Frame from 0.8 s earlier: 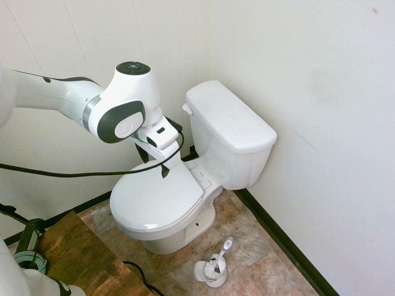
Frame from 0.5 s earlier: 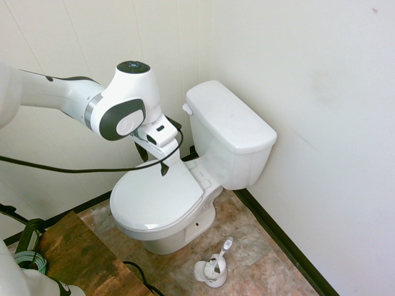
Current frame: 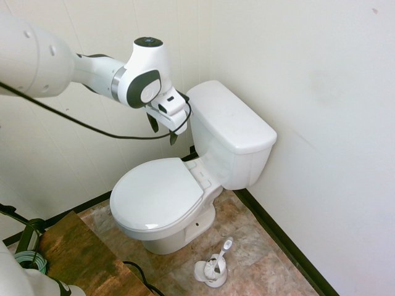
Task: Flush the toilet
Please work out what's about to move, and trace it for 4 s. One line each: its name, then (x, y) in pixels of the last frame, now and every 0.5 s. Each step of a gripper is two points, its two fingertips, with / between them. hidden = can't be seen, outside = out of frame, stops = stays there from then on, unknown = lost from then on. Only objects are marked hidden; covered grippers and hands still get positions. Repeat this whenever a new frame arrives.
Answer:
robot gripper: (156, 133)/(172, 146) (168, 108)/(180, 119) (172, 103)/(182, 112) (177, 101)/(184, 107) (182, 104)/(185, 106) (184, 106)/(186, 108) (185, 109)/(186, 110) (185, 110)/(186, 110) (184, 104)/(186, 105)

